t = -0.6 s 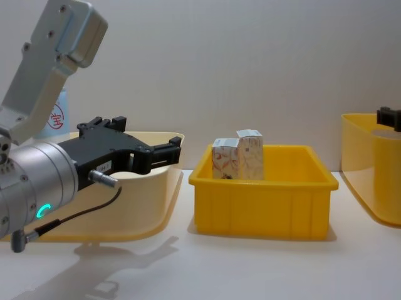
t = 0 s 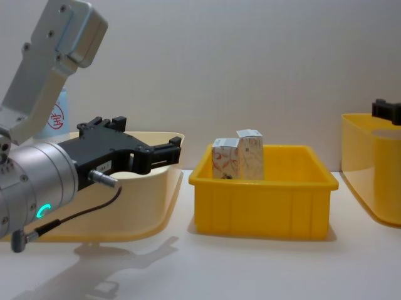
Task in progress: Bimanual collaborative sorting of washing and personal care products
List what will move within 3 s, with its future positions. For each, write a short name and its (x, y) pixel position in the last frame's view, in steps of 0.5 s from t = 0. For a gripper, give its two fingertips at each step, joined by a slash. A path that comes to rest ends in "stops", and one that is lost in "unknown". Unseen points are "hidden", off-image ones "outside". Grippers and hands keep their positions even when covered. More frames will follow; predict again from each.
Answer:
right gripper: (376, 108)/(400, 101) (365, 74)/(400, 67) (365, 77)/(400, 71) (360, 106)/(400, 99) (350, 133)/(400, 123) (346, 143)/(400, 133) (346, 143)/(400, 133)

